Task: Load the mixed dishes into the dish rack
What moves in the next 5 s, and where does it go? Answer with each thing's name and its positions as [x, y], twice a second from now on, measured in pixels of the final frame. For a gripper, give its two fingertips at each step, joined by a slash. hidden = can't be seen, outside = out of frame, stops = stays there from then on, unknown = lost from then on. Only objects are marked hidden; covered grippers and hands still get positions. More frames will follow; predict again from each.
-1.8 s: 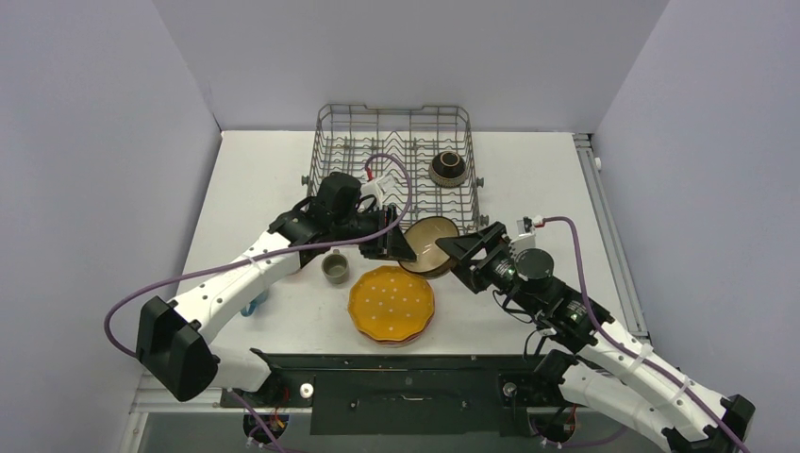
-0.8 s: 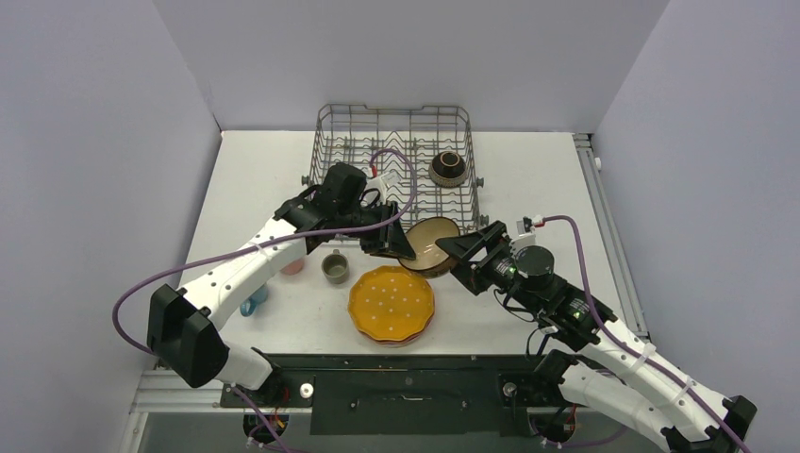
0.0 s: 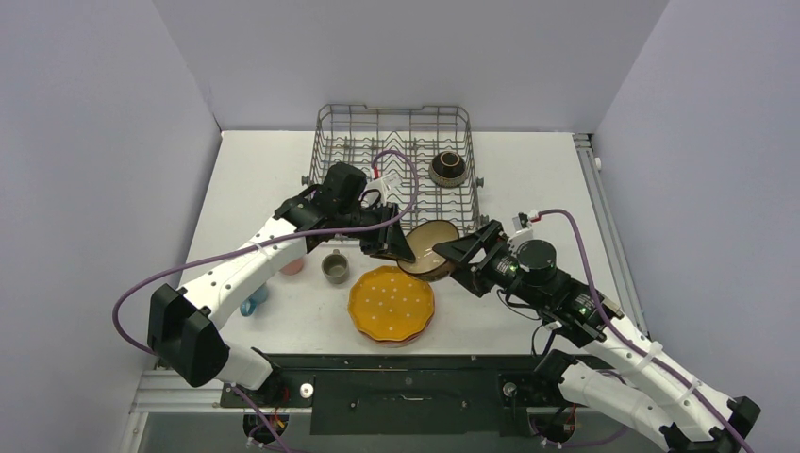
brown bowl with beige interior: [429, 250] [429, 251] [429, 252] [430, 252] [430, 252] [432, 248] [438, 229] [445, 209] [447, 196] [449, 184] [456, 182]
robot's left gripper: [411, 259]/[415, 259] [411, 260]/[415, 259] [413, 258]/[417, 257] [415, 257]/[418, 257] [415, 256]/[418, 256] [409, 251]/[416, 251] [390, 231]/[401, 231] [372, 233]/[385, 234] [366, 245]/[379, 247] [364, 250]/[377, 253] [363, 252]/[376, 254]
robot's right gripper: [435, 248]/[445, 268] [432, 251]/[446, 270] [432, 254]/[447, 271] [432, 256]/[448, 273] [433, 256]/[449, 272] [434, 251]/[452, 267] [436, 238]/[457, 253] [442, 208]/[464, 223] [443, 199]/[467, 211] [442, 185]/[467, 194] [450, 182]/[476, 187]

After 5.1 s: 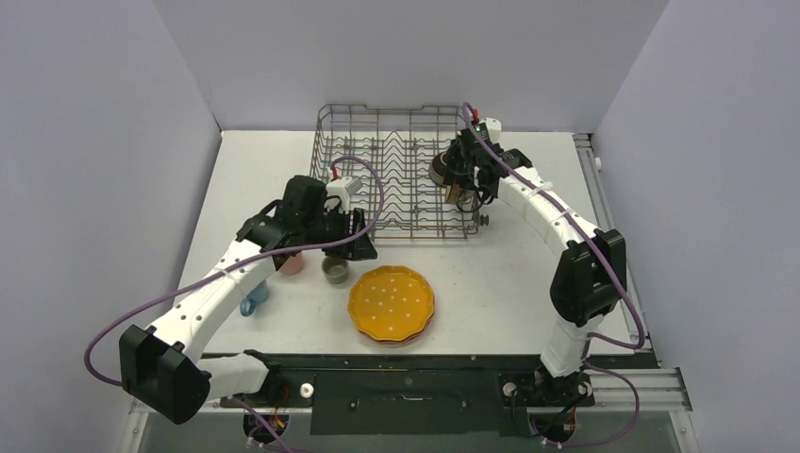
brown bowl with beige interior: [459, 183] [444, 207] [444, 209] [444, 212] [444, 212] [446, 212] [448, 224] [451, 253] [451, 283] [445, 288] [440, 293]
robot's left gripper: [363, 251]/[376, 254] [360, 257]/[373, 260] [360, 258]/[372, 261] [359, 256]/[374, 259] [359, 256]/[374, 260] [354, 256]/[372, 260] [351, 255]/[370, 259] [347, 228]/[368, 231] [389, 230]/[409, 240] [411, 257]/[431, 271] [420, 277]/[431, 286]
robot's right gripper: [451, 180]/[477, 184] [451, 166]/[454, 166] [449, 173]/[455, 172] [439, 195]/[455, 195] [415, 205]/[433, 204] [423, 219]/[428, 218] [424, 207]/[428, 206] [437, 253]/[441, 250] [447, 322]/[446, 315] [443, 335]/[441, 328] [443, 331]/[441, 325]

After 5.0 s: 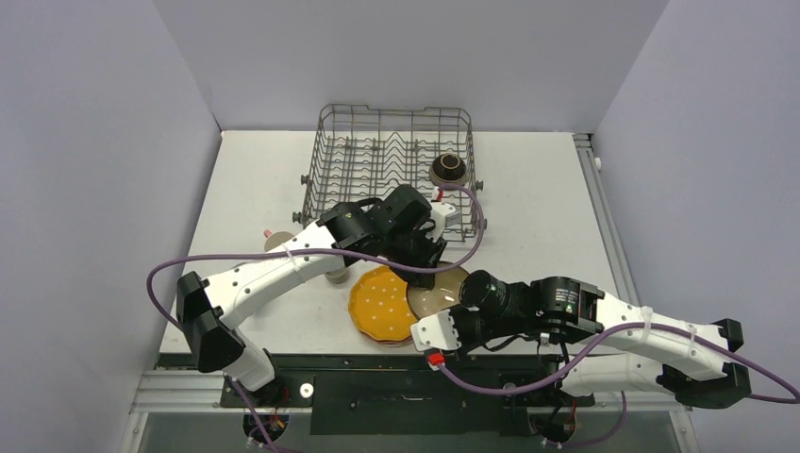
brown bowl with beige interior: [440, 293] [434, 277] [409, 261] [399, 237] [400, 234] [400, 235] [400, 236] [413, 230] [432, 205] [451, 197] [450, 197]
robot's left gripper: [424, 279]/[431, 285] [420, 265]/[424, 267] [397, 254]/[401, 255] [392, 237]/[395, 237] [396, 236]/[398, 235] [396, 237]/[398, 236] [396, 238]/[399, 237] [390, 235]/[398, 232] [353, 226]/[366, 219] [345, 236]/[359, 231] [344, 239]/[357, 234]
robot's right gripper: [444, 331]/[442, 325] [457, 299]/[469, 267] [460, 241]/[495, 238] [420, 238]/[440, 247] [407, 236]/[425, 247] [398, 233]/[417, 244] [399, 234]/[417, 244] [409, 231]/[429, 242] [429, 186]/[456, 196] [432, 189]/[460, 193] [438, 184]/[465, 180]

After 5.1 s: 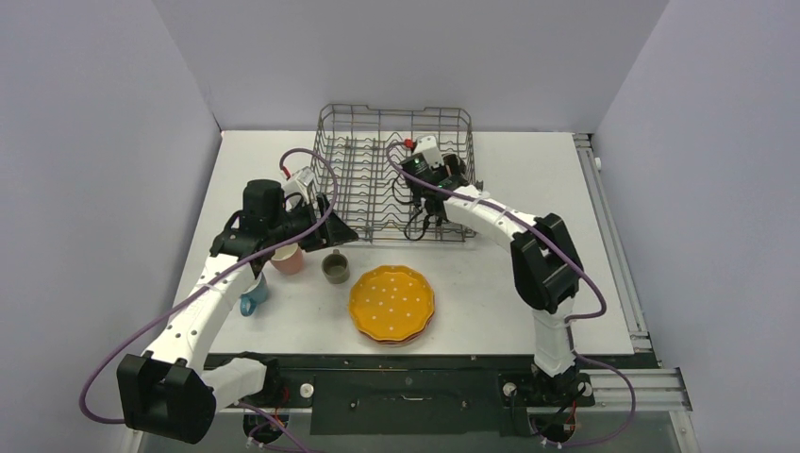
brown bowl with beige interior: [449, 196] [440, 195] [454, 192] [450, 198] [449, 203] [449, 208] [449, 208] [443, 209] stops
robot's left gripper: [343, 239]/[357, 235] [342, 243]/[356, 239] [342, 243]/[356, 239] [341, 244]/[355, 241] [341, 245]/[355, 241] [341, 247]/[355, 243] [340, 251]/[354, 246] [338, 250]/[354, 245] [339, 248]/[355, 244] [338, 250]/[355, 245] [328, 251]/[348, 246]
robot's right gripper: [434, 192]/[459, 184] [430, 205]/[450, 191] [442, 198]/[461, 184] [442, 205]/[459, 191] [435, 214]/[458, 194] [431, 214]/[459, 195] [431, 216]/[459, 198] [424, 219]/[451, 199] [424, 218]/[450, 198] [418, 206]/[451, 190] [429, 217]/[461, 206]

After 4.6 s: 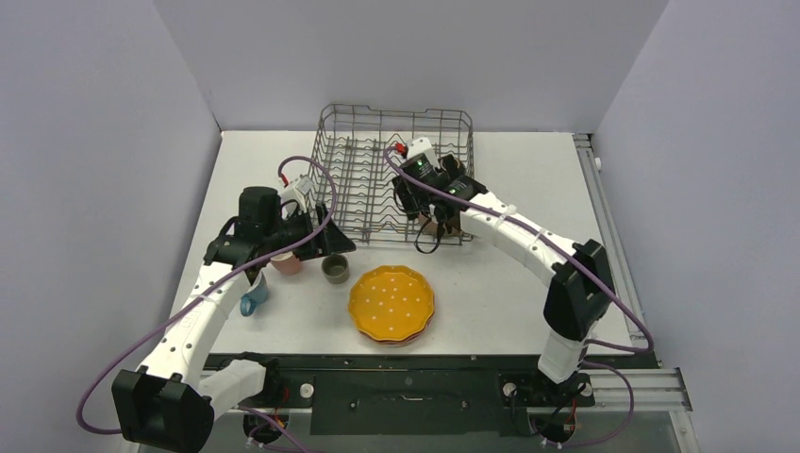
blue mug with yellow flower: [251, 290] [251, 290] [251, 290] [251, 290] [250, 289] [249, 288] [246, 286] [244, 287] [242, 279] [249, 266] [300, 253]
robot's left gripper: [337, 249]/[354, 245] [322, 249]/[343, 244] [285, 246]/[312, 239] [257, 260]/[282, 249] [246, 276]/[265, 265] [247, 277]/[262, 268] [255, 272]/[262, 267] [256, 271]/[259, 270] [251, 269]/[253, 267] [257, 251]/[259, 250] [300, 242]/[303, 241]
robot's right gripper: [420, 204]/[453, 190] [431, 219]/[461, 209] [435, 237]/[464, 228] [435, 247]/[459, 238] [425, 257]/[443, 249] [421, 254]/[437, 247] [418, 256]/[434, 249] [416, 259]/[431, 253] [415, 260]/[430, 253] [423, 255]/[446, 247] [421, 255]/[446, 245]

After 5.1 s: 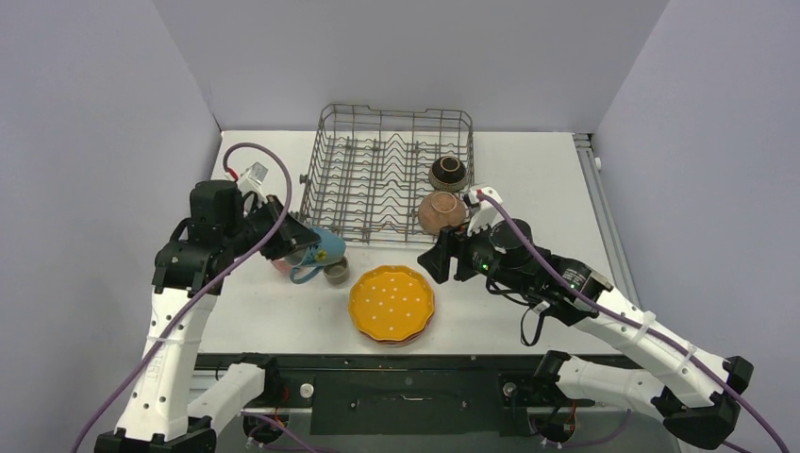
blue mug with yellow flower: [318, 249] [360, 237] [380, 219] [387, 220] [390, 221] [390, 222] [390, 223] [395, 226] [402, 238] [401, 263] [399, 296]
robot's left gripper: [317, 237]/[319, 236] [353, 225]/[354, 223] [365, 207]/[365, 206] [370, 207]/[369, 206] [371, 210]/[370, 208] [371, 210]/[370, 209] [371, 210]/[370, 208] [373, 213]/[371, 209] [368, 223]/[366, 210] [353, 224]/[363, 218] [360, 252]/[377, 263]
robot's right gripper: [420, 258]/[444, 248] [413, 277]/[430, 267] [394, 268]/[408, 257] [381, 264]/[394, 252] [373, 257]/[378, 247] [372, 261]/[375, 252] [371, 259]/[372, 256] [374, 261]/[375, 258] [394, 269]/[396, 266] [407, 299]/[409, 294] [416, 329]/[417, 324]

